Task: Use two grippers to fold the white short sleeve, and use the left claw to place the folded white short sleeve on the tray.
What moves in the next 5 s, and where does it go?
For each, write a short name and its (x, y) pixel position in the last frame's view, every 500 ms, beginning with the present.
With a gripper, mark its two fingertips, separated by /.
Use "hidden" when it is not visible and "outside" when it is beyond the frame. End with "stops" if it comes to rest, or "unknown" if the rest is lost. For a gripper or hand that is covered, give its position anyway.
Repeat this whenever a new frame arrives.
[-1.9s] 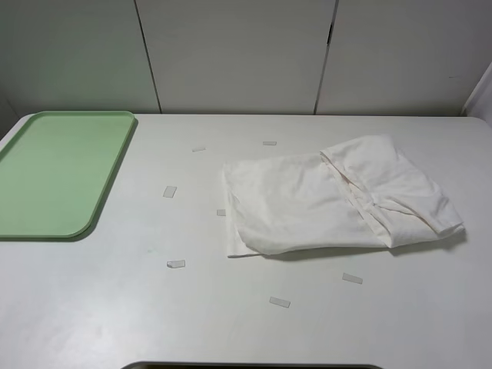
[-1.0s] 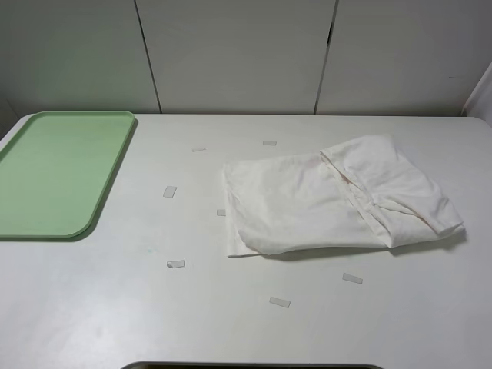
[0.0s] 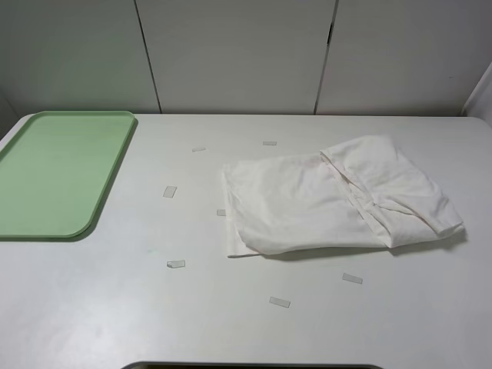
black robot gripper: outside outside (0, 211)/(2, 214) (20, 194)/(45, 199) (54, 165)/(117, 175) (110, 178)/(170, 191) (157, 183)/(215, 195) (184, 190)/(242, 191) (201, 195)/(256, 193) (216, 201)/(268, 198) (227, 203)/(276, 201)

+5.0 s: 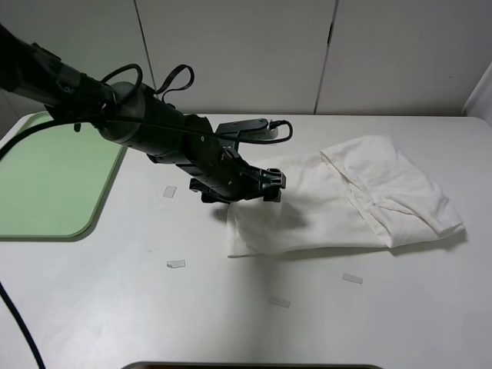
white short-sleeve shirt: (338, 200) (338, 200) (337, 200) (320, 202) (291, 206) (247, 211) (207, 214) (208, 220) (236, 226) (246, 228) (248, 228)
black robot gripper: (228, 203)/(277, 201) (239, 209)/(260, 209) (251, 211)/(256, 211) (230, 206)/(236, 208) (203, 198)/(208, 199) (166, 179)/(172, 180) (135, 166)/(141, 166) (153, 173)/(159, 173) (207, 184)/(213, 184) (247, 189)/(252, 189) (260, 193)/(278, 196)

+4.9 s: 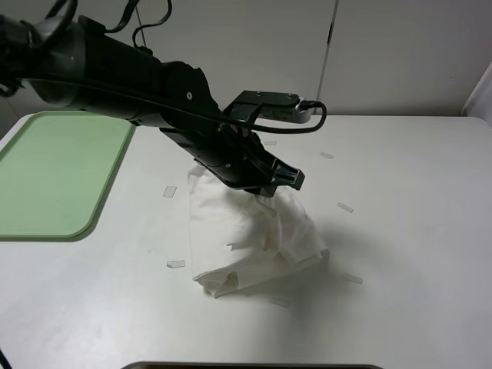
black robot gripper: (266, 195)/(271, 195) (243, 187)/(299, 198) (241, 178)/(306, 189) (233, 192)/(297, 208) (239, 195)/(299, 209) (263, 168)/(321, 177) (264, 177)/(323, 192) (272, 205)/(334, 224) (306, 219)/(374, 240) (292, 196)/(362, 218) (233, 198)/(300, 216)

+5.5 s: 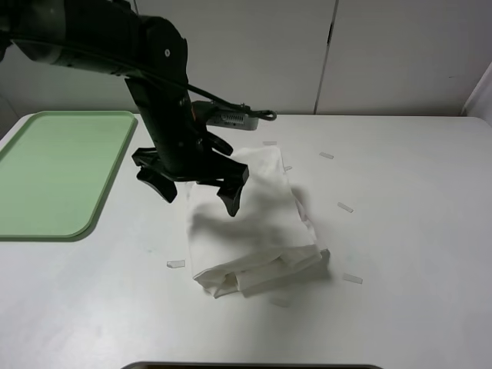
white short-sleeve shirt: (251, 221) (251, 221) (251, 221) (252, 221) (252, 222) (253, 223) (252, 223) (210, 208) (125, 183) (72, 175) (47, 169)
black robot gripper: (171, 201)/(233, 215) (176, 210)/(237, 220) (182, 219)/(241, 225) (185, 225)/(243, 229) (187, 231)/(244, 233) (197, 226)/(232, 229) (209, 221)/(220, 224) (174, 198)/(180, 200) (101, 164)/(106, 166) (44, 159)/(50, 160) (14, 157)/(19, 159)

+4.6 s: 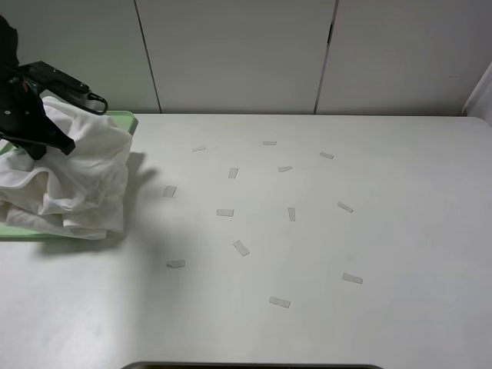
white short-sleeve shirt: (61, 173) (44, 168) (31, 168) stops
black robot gripper: (33, 158)/(38, 159) (9, 157)/(14, 159) (1, 158)/(2, 160) (0, 153)/(17, 161) (0, 152)/(19, 159) (0, 151)/(16, 157) (0, 150)/(13, 156) outside outside outside outside

